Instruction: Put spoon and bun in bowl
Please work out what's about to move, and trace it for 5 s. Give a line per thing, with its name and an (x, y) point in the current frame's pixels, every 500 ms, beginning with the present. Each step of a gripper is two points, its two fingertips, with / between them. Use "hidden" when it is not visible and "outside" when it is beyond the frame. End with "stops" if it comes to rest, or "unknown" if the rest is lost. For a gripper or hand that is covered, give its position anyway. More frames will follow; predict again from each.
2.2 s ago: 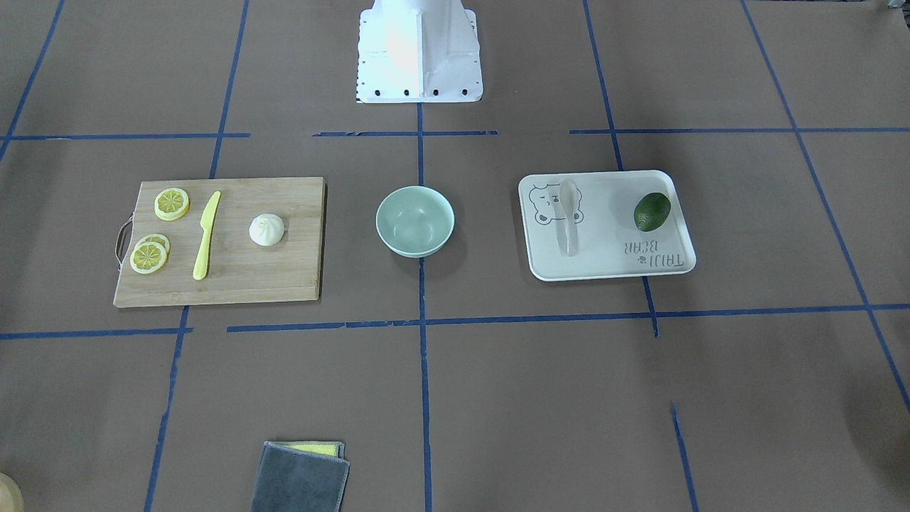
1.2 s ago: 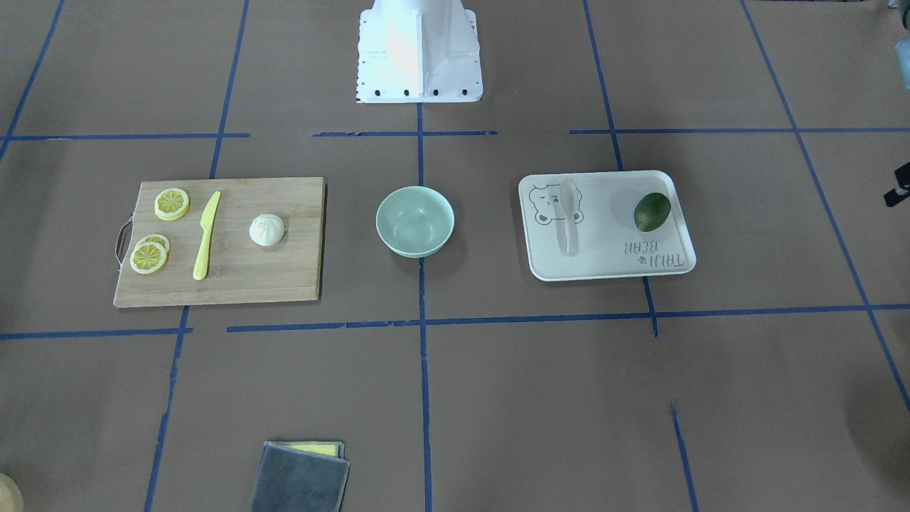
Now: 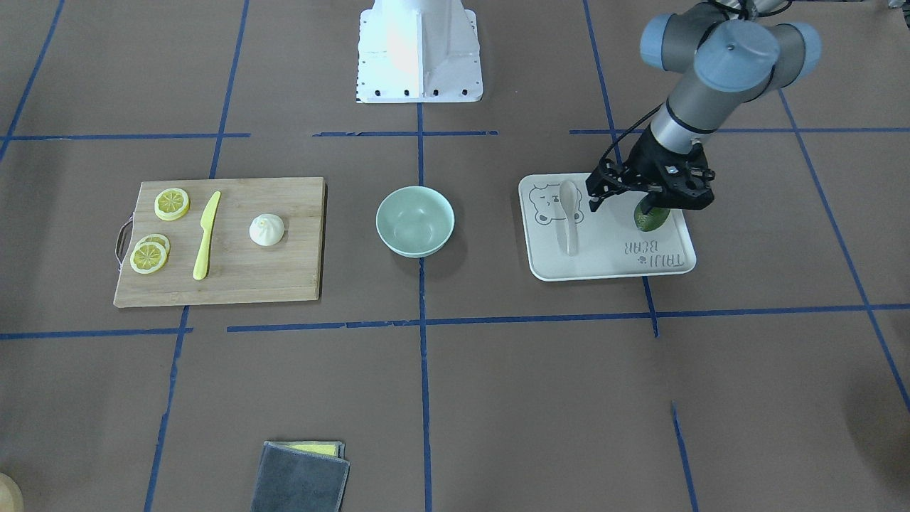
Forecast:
white spoon: (569, 215) (569, 215) (569, 215) (569, 215) (569, 215) (556, 214) (513, 210) (473, 210) (437, 217) (430, 225) (424, 232)
robot's left gripper: (639, 214)/(592, 212) (598, 226)/(555, 227) (586, 228)/(550, 229) (578, 227)/(547, 228) (567, 228)/(556, 229) (565, 225)/(556, 225) (530, 225)/(521, 225) (467, 230)/(459, 230) (435, 235)/(427, 235) (417, 240)/(409, 240) (434, 239)/(398, 240)
robot's right gripper: outside outside outside outside outside outside (69, 222)/(14, 226) (155, 232)/(100, 233) (217, 232)/(163, 234) (257, 228)/(203, 230) (283, 228)/(231, 231)

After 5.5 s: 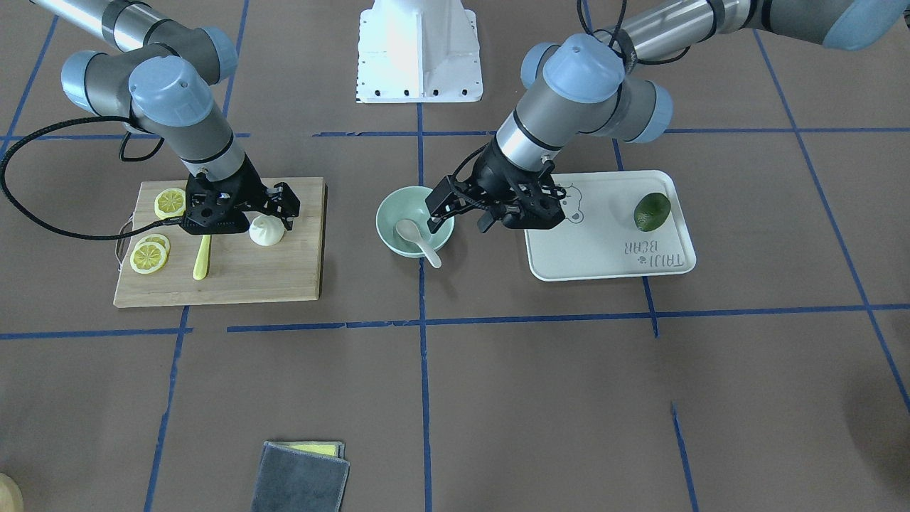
white bun: (266, 229) (270, 228) (277, 227) (323, 225) (369, 223) (396, 222) (409, 221) (423, 221) stops
robot's left gripper: (480, 234)/(433, 234) (537, 236)/(488, 236) (670, 266)/(618, 263) (841, 274)/(779, 264) outside/(895, 243) outside outside outside outside outside outside
robot's right gripper: (291, 230)/(241, 231) (285, 233)/(259, 234) (282, 229)/(273, 230) (303, 219)/(295, 220) (368, 221)/(362, 222) (416, 219)/(411, 220) (440, 213)/(409, 220) (447, 210)/(396, 222) (407, 218)/(353, 229) (292, 244)/(233, 257) (154, 259)/(90, 275)

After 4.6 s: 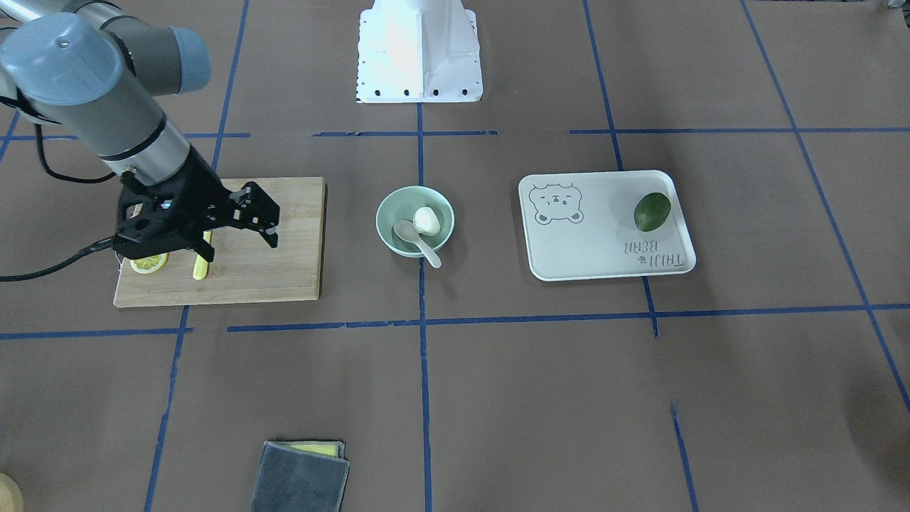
robot's right gripper: (276, 246)/(217, 260) (133, 260)/(68, 277) outside outside outside outside outside outside stops

